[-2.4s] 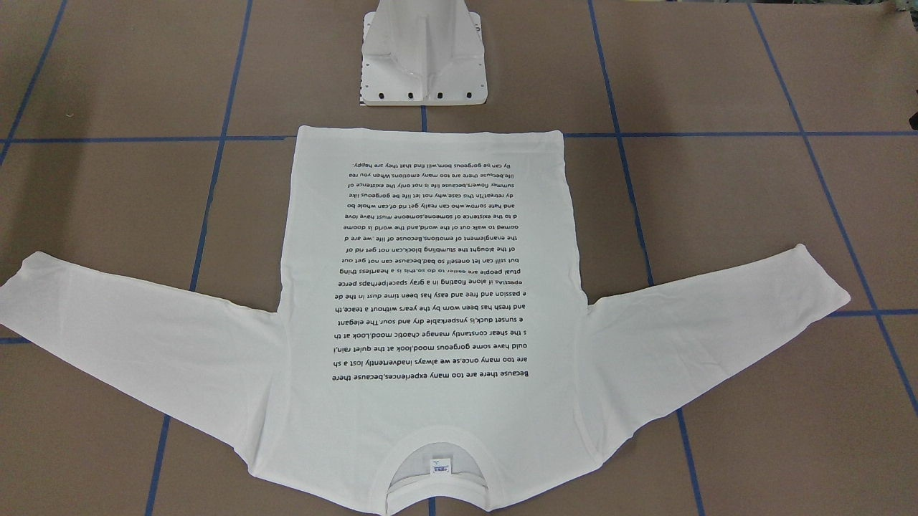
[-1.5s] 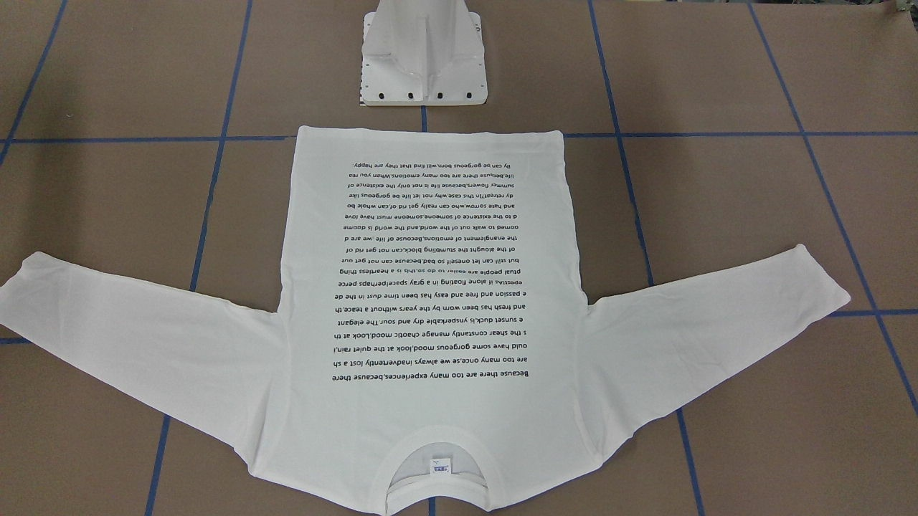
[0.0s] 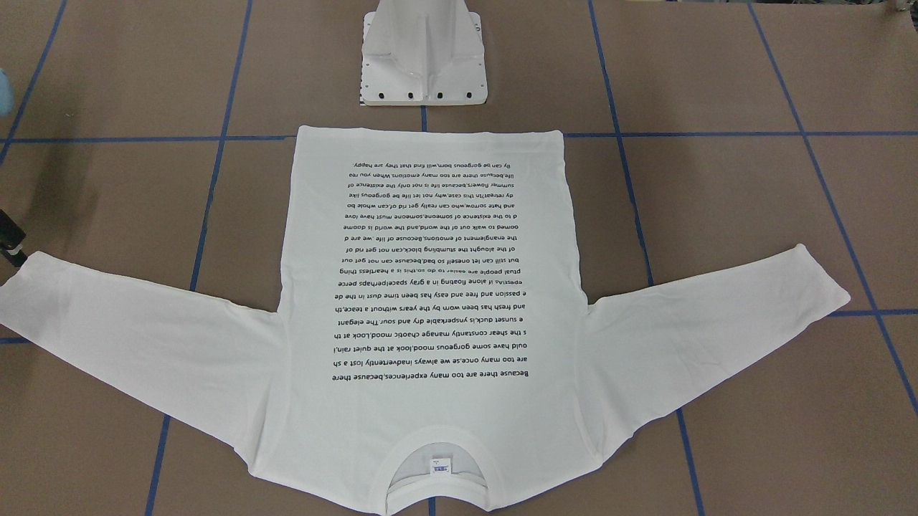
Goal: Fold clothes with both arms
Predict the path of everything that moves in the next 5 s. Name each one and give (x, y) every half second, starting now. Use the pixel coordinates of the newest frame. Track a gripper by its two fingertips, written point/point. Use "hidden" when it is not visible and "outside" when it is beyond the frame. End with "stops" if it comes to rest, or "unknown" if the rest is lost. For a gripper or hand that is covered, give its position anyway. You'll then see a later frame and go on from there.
white long-sleeved shirt with black text: (430, 324) (430, 324) (430, 324) (430, 324) (431, 325) (434, 325) (452, 324) (469, 323) (480, 322) stops
robot's right gripper: (18, 265)/outside (41, 264)/outside (51, 265)/(11, 266) (48, 267)/(33, 268) (46, 269)/(44, 269) (56, 295)/(54, 295) (170, 320)/(167, 320) (350, 302)/(347, 302) (498, 302)/(495, 302) (552, 284)/(531, 283) (567, 281)/(505, 275)

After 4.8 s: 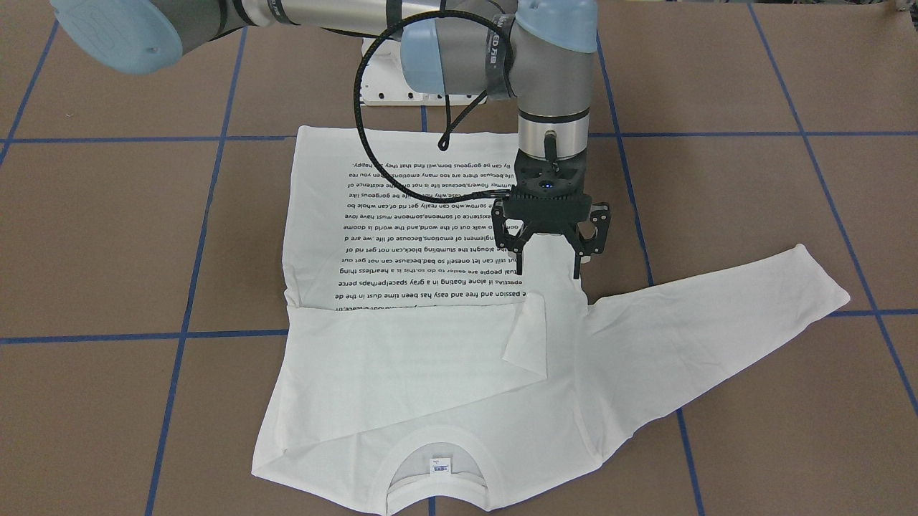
white long-sleeved shirt with black text: (480, 322) (480, 322) (480, 322) (480, 322) (480, 322) (480, 322) (480, 322) (480, 322) (476, 323) (469, 325) (459, 323)
robot's left gripper: outside outside outside/(896, 171) (895, 228)/(835, 210) (852, 249)/(802, 235) (819, 257)/(783, 249) (807, 257)/(778, 250) (797, 254)/(789, 252) (784, 254)/(783, 254) (741, 278)/(741, 278) (634, 323)/(633, 323)
robot's right gripper: (571, 279)/(525, 276) (512, 301)/(449, 288) (325, 322)/(254, 316) (99, 299)/(19, 311) outside outside stops

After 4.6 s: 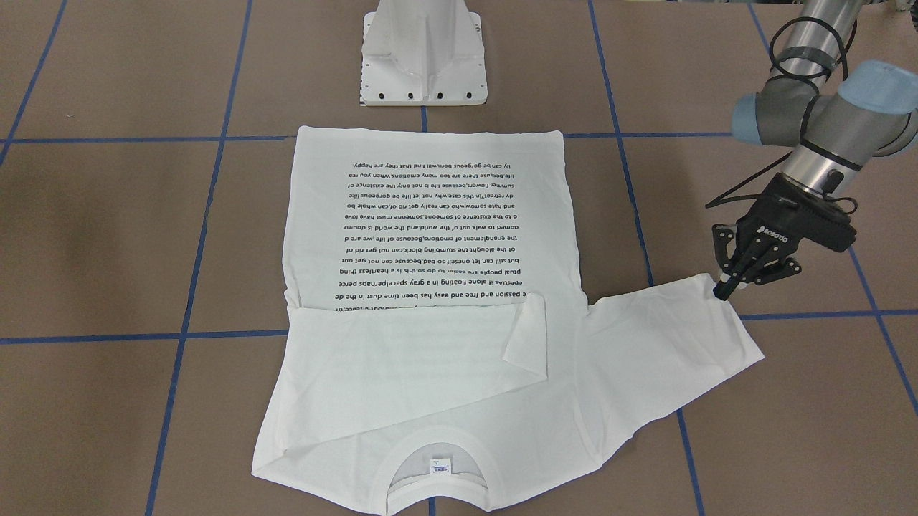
white long-sleeved shirt with black text: (468, 325) (456, 323) (444, 320) (432, 317) stops
robot's left gripper: (723, 292)/(722, 292) (595, 322)/(594, 322) (457, 304)/(456, 304) (378, 264)/(378, 264) (349, 247)/(349, 247) (367, 252)/(334, 235) (440, 251)/(389, 224) (556, 249)/(506, 215) (615, 250)/(566, 214) (622, 248)/(573, 213) (622, 248)/(573, 213)
robot's right gripper: outside outside outside outside outside outside (96, 284)/(24, 290) (251, 278)/(188, 276) (350, 287)/(294, 275) (400, 307)/(361, 295) (412, 309)/(382, 301)

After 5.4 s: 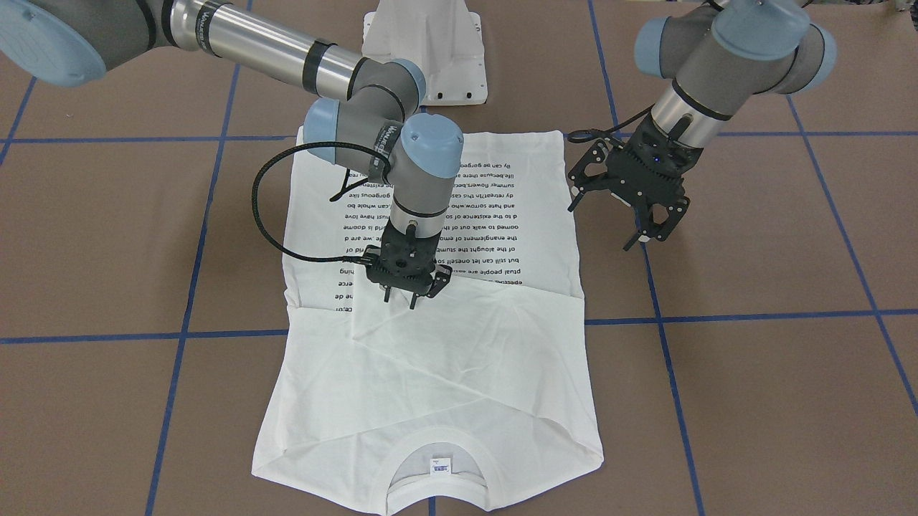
robot's left gripper: (623, 246)/(574, 211) (624, 244)/(574, 209) (624, 244)/(575, 209) (624, 244)/(574, 209) (623, 242)/(574, 207) (622, 241)/(571, 206) (621, 240)/(571, 205) (620, 240)/(570, 205) (628, 242)/(577, 209) (639, 217)/(586, 191) (599, 163)/(552, 147)
robot's right gripper: (412, 307)/(387, 301) (410, 314)/(386, 308) (411, 316)/(388, 309) (412, 312)/(393, 307) (399, 310)/(399, 310) (371, 309)/(371, 309) (296, 294)/(296, 294) (286, 299)/(280, 298) (313, 272)/(267, 265) (320, 181)/(268, 174) (331, 126)/(283, 122)

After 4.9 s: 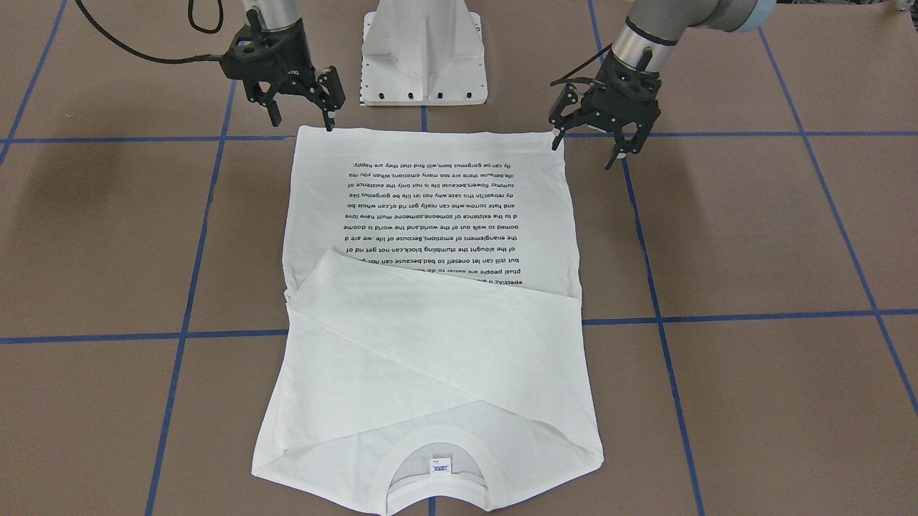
robot's left gripper: (606, 170)/(558, 151) (584, 150)/(540, 140) (569, 144)/(541, 139) (566, 144)/(544, 141) (557, 143)/(553, 143) (552, 138)/(552, 138) (546, 119)/(546, 119) (544, 113)/(543, 113) (544, 113)/(544, 113) (545, 112)/(545, 112) (551, 109)/(551, 109)
robot's right gripper: (329, 131)/(280, 127) (332, 121)/(284, 116) (332, 121)/(284, 117) (331, 122)/(283, 118) (330, 123)/(282, 118) (325, 126)/(278, 121) (320, 145)/(280, 142) (320, 144)/(293, 142) (317, 137)/(291, 136) (314, 137)/(293, 136) (307, 138)/(305, 138)

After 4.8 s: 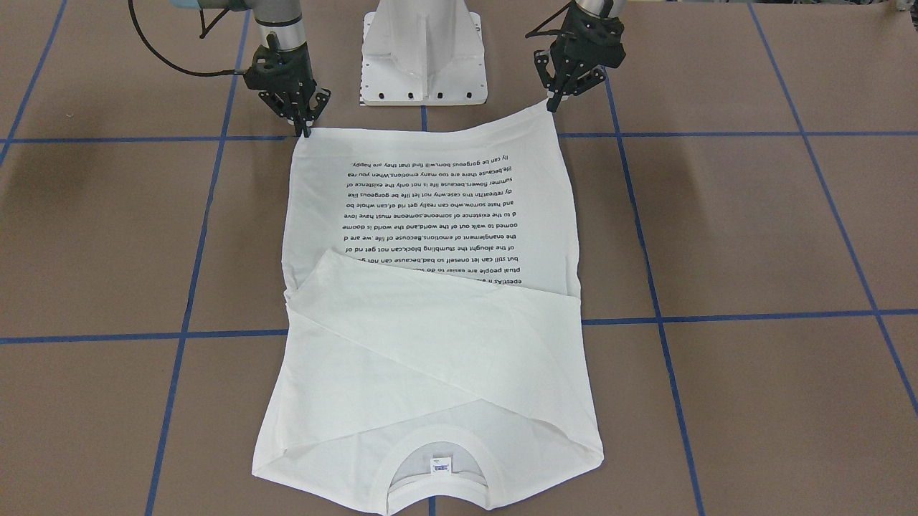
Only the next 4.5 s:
white long-sleeved shirt with black text: (432, 312) (432, 311) (417, 264) (415, 263) (415, 272) (415, 282) (416, 297) stops
robot's left gripper: (549, 111)/(549, 111) (551, 109)/(551, 109) (553, 70)/(552, 70) (560, 27)/(559, 26) (579, 130)/(579, 130) (602, 242)/(601, 242) (590, 326)/(589, 326) (589, 350)/(587, 350) (608, 299)/(561, 285) (591, 241)/(545, 226)
robot's right gripper: (308, 138)/(301, 138) (307, 131)/(306, 131) (276, 55)/(275, 55) (259, 33)/(257, 33) (244, 105)/(242, 104) (248, 216)/(246, 215) (258, 298)/(256, 297) (261, 333)/(248, 330) (242, 332)/(180, 325) (238, 321)/(173, 317)

